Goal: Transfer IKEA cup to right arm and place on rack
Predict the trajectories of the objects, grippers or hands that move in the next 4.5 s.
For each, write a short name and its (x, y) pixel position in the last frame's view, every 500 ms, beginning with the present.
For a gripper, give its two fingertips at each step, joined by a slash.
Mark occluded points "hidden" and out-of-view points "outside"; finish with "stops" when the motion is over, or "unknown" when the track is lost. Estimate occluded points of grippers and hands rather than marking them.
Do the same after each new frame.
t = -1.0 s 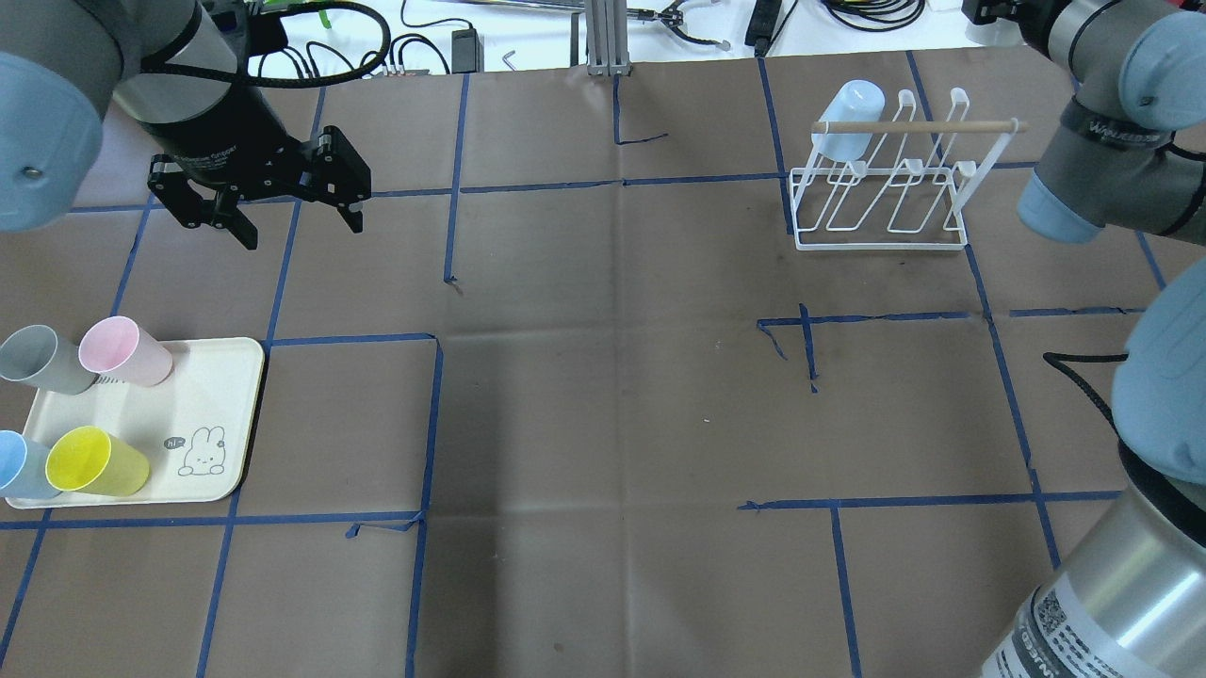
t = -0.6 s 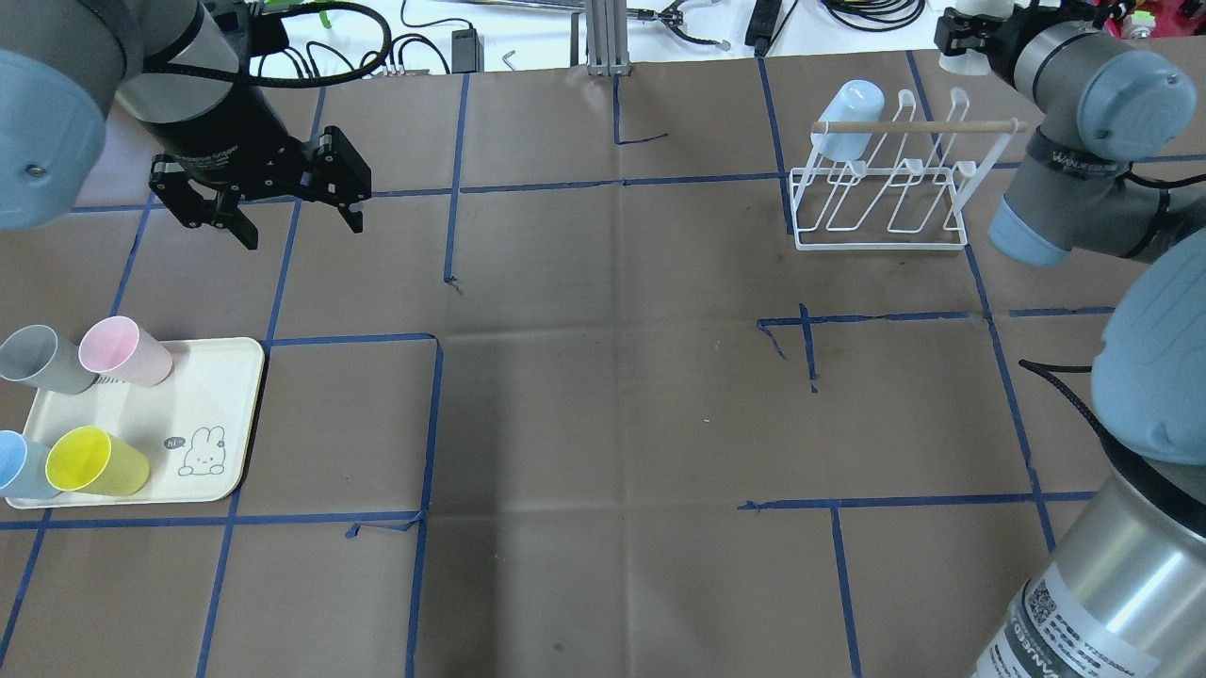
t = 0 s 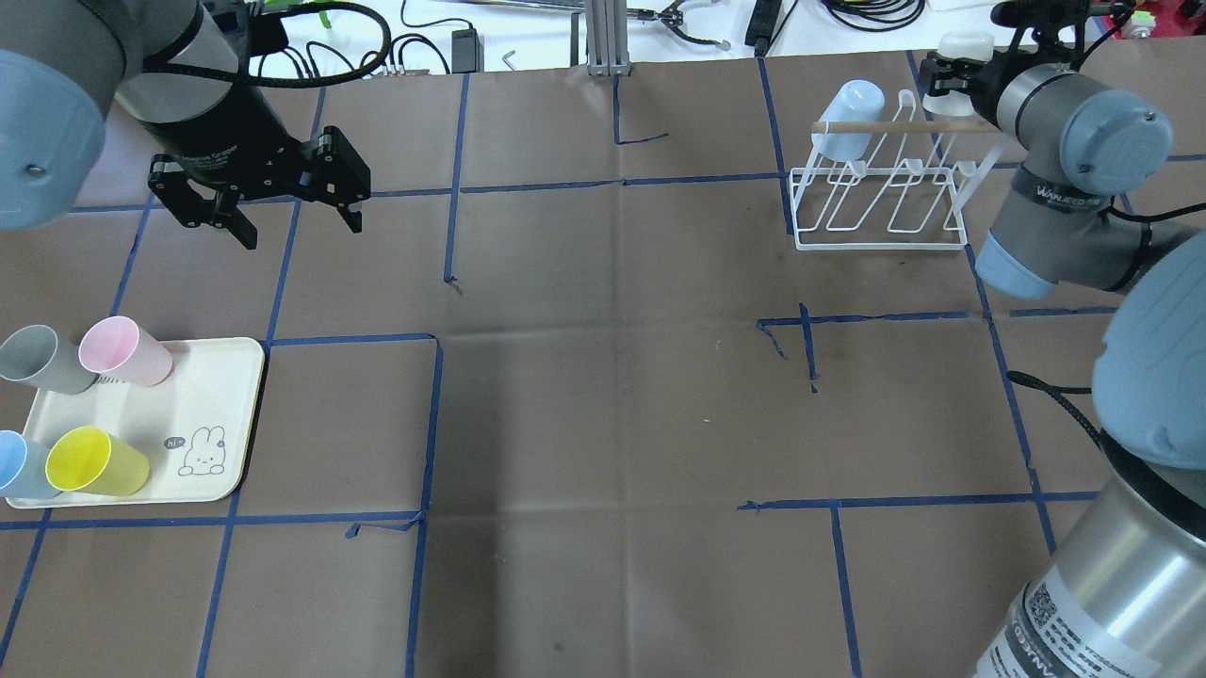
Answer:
white cup: (957, 75) (954, 92) (944, 122) (944, 122) (944, 122) (944, 122) hidden hidden hidden hidden
robot's right gripper: (933, 57)/(984, 54) (931, 70)/(988, 67) (938, 44)/(1011, 41) (923, 23)/(998, 23) (853, 67)/(934, 68) (797, 161)/(888, 161) (784, 225)/(881, 219) (812, 239)/(914, 235) stops

